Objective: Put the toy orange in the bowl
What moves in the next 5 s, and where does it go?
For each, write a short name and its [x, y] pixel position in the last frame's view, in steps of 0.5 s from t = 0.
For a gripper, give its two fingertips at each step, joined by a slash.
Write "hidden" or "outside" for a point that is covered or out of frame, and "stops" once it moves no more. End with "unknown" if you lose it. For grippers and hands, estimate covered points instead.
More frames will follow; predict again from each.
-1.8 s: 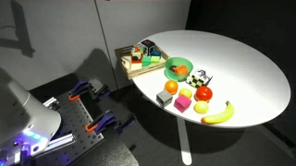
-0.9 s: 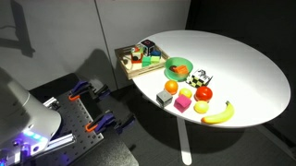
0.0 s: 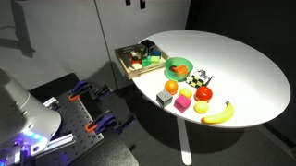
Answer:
gripper: [142, 9]/[129, 5] [154, 13]/[143, 9] [174, 17]/[163, 13] [189, 30]/[176, 25] [190, 39]/[178, 34] [190, 39]/[178, 34] [190, 46]/[178, 39] [186, 61]/[171, 52] [182, 76]/[169, 66] [175, 78]/[162, 67] [175, 79]/[162, 68]

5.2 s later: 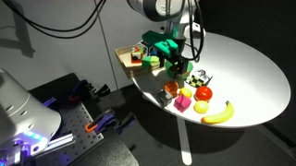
toy orange: [171, 87] [171, 87] [171, 87] [171, 87] [171, 87] [171, 87] [171, 86] [170, 81] [171, 72] [175, 63] [176, 59]
gripper: [174, 79]/[161, 68] [173, 81]/[161, 70] [175, 83]/[163, 73] [176, 85]/[164, 75] [176, 88]/[165, 78] [175, 90]/[165, 82] [176, 90]/[166, 82] [175, 85]/[166, 76] [176, 76]/[167, 67] [179, 66]/[170, 58] [181, 62]/[172, 54]

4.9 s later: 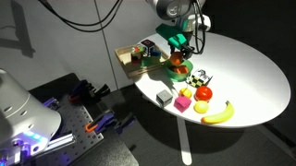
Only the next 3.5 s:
gripper: [181, 62]/[172, 54] [181, 62]/[171, 54] [181, 62]/[171, 52] [180, 59]/[170, 48] [182, 61]/[171, 49] [180, 58]/[167, 47] [173, 51]/[160, 41] [166, 43]/[152, 36]

